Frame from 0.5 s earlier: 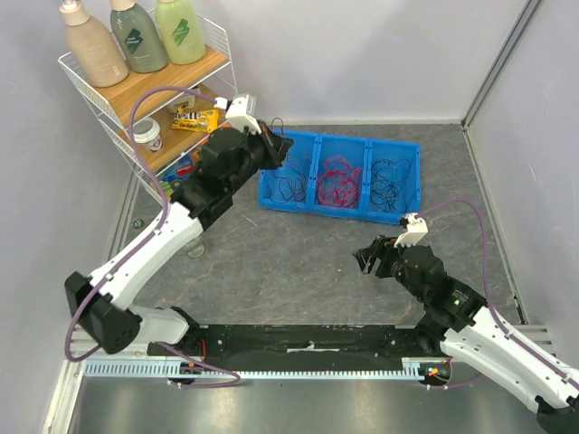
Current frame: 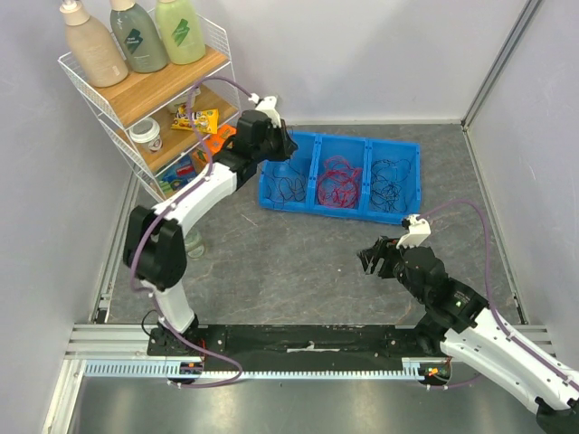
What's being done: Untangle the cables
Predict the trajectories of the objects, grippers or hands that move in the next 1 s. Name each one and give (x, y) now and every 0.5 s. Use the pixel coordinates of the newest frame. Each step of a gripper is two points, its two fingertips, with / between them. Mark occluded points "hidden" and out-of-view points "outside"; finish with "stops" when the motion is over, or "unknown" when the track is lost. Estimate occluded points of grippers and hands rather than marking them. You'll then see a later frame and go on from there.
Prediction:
robot's left gripper: (297, 147)/(297, 147) (298, 174)/(300, 174) (280, 164)/(297, 165)

